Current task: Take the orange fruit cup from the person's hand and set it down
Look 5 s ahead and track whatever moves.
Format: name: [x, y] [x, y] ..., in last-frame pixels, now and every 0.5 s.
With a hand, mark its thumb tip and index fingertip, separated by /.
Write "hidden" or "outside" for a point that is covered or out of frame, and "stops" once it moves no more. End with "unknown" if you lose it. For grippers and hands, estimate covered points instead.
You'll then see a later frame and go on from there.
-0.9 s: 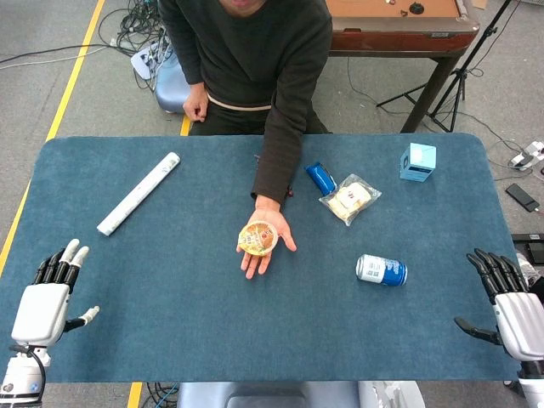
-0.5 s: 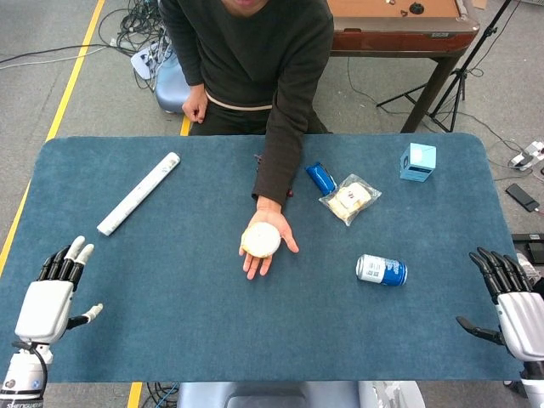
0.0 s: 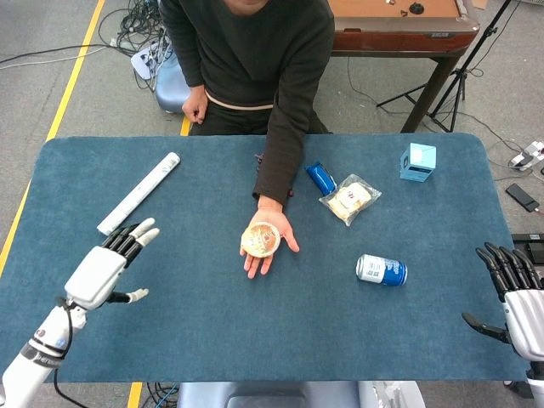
orange fruit cup: [260, 240] [261, 240] [262, 240] [263, 240] [263, 240] [258, 238] [227, 228] [198, 225] [198, 229] stops
left robot hand: [146, 292]/[157, 231] [203, 279]/[230, 225] [241, 270]/[277, 222] [254, 265]/[290, 221] [258, 263]/[288, 227] [255, 257]/[276, 227] [227, 247]/[244, 213] [200, 244]/[213, 211] [197, 247]/[215, 201] [180, 239]/[192, 188] [140, 253]/[141, 197]
right robot hand: [463, 314]/[477, 249] [461, 316]/[474, 251] [462, 319]/[475, 253] [466, 321]/[480, 256] [469, 322]/[484, 258] [472, 323]/[488, 258] [467, 322]/[482, 258] [465, 322]/[478, 257] [465, 322]/[480, 257] [466, 322]/[480, 257] [461, 322]/[472, 257]

